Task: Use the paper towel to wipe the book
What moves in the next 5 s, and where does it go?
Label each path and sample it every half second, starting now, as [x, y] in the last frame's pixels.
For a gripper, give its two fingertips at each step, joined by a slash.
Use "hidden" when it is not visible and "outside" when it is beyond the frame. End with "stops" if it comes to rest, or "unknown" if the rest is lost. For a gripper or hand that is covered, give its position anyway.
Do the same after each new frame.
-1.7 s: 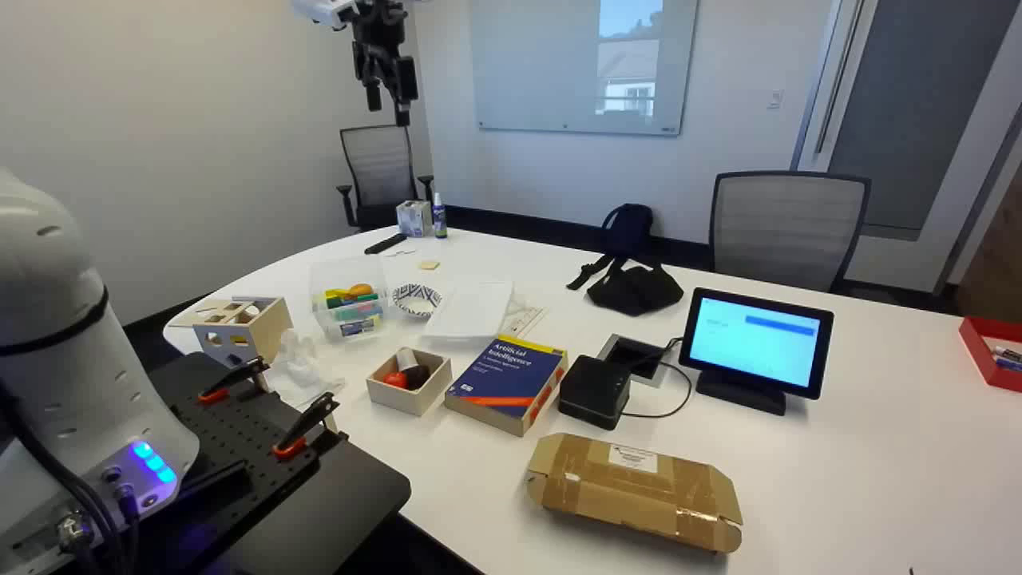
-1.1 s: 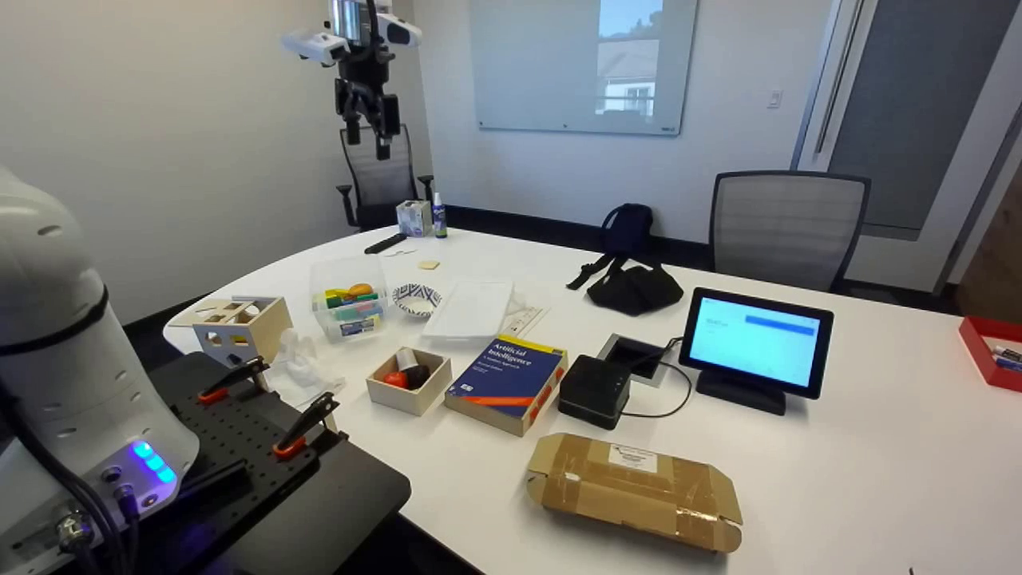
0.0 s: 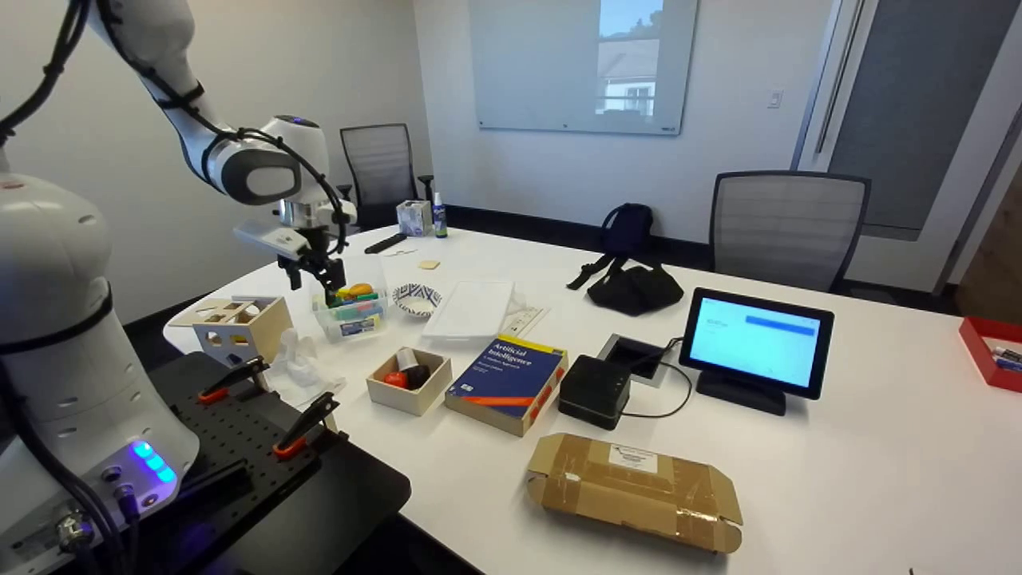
white paper towel: [300, 369] [300, 369] [300, 369] [299, 370] [297, 374] [307, 367] [337, 346] [380, 317] [423, 289] [455, 306] [483, 341]
gripper: [331, 303]/[299, 290] [330, 327]/[296, 313] [331, 350]/[297, 335] [323, 366]/[289, 353] [317, 372]/[299, 366] [318, 361]/[317, 361] [339, 337]/[339, 337] [362, 295]/[361, 295] [417, 258]/[416, 258] [501, 295]/[501, 295] [505, 351]/[505, 350]

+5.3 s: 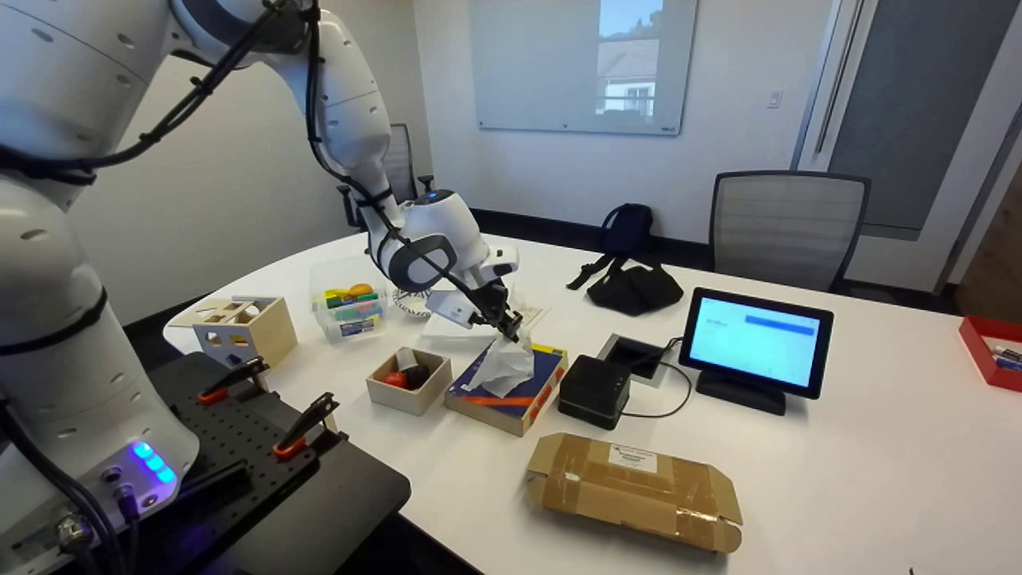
white paper towel: [501, 364] [506, 361] [508, 358] [511, 360] [527, 370] [515, 366] [497, 362] [502, 368] [507, 375] [500, 379] [480, 379]
gripper: [514, 341]/[514, 341] [525, 352]/[524, 352] [517, 351]/[516, 351] [520, 352]/[519, 352] [541, 364]/[541, 364] [526, 357]/[526, 356] [505, 356]/[505, 355] [520, 372]/[519, 371] [531, 380]/[530, 379] [514, 370]/[514, 369] [491, 373]/[491, 373]

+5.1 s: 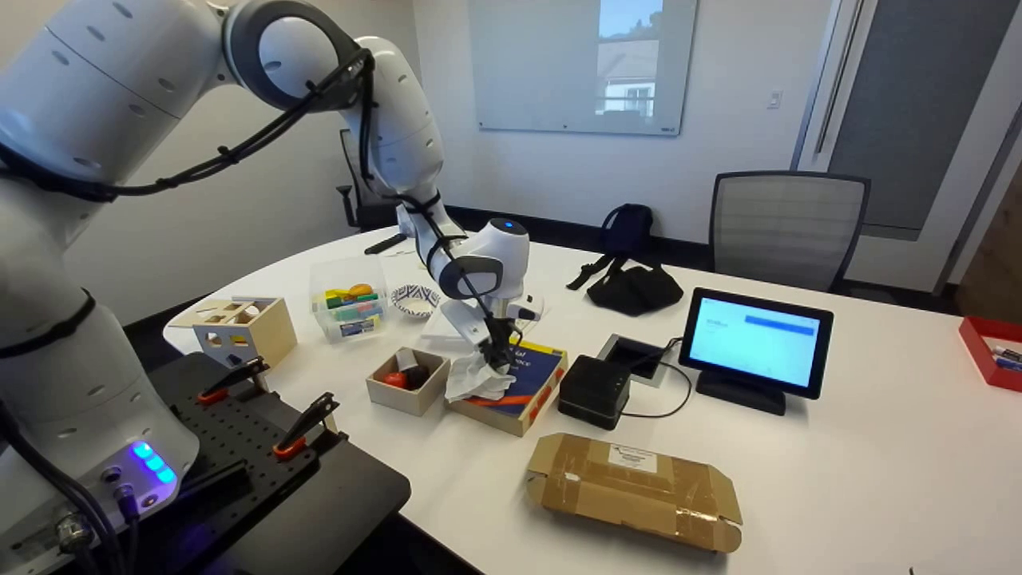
white paper towel: [477, 379] [483, 392] [494, 398] [484, 387] [465, 390] [478, 401] [483, 392] [468, 370] [438, 349] [382, 352] [327, 367]
gripper: [491, 374]/[491, 374] [500, 390]/[499, 389] [518, 397]/[518, 396] [501, 383]/[501, 383] [475, 384]/[474, 383] [494, 396]/[494, 395] [520, 405]/[520, 405] [490, 369]/[490, 369] [438, 332]/[437, 332] [373, 334]/[373, 334] [314, 351]/[313, 350]

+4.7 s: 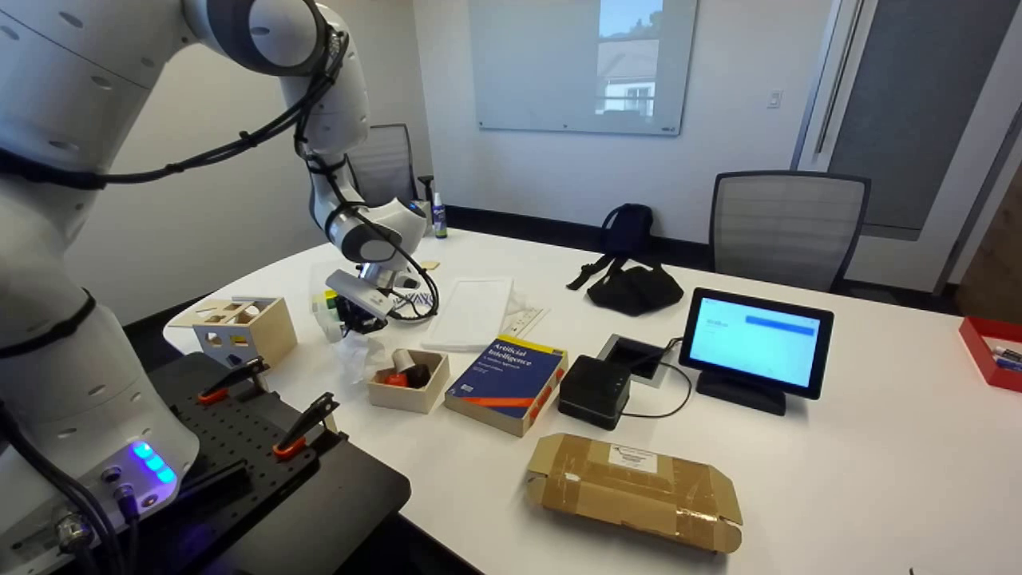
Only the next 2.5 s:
white paper towel: [356, 361] [301, 373] stops
gripper: [348, 341]/[347, 341] [293, 356]/[292, 355] [291, 356]/[290, 356] [306, 352]/[291, 346] [317, 351]/[283, 336] [342, 323]/[305, 310]

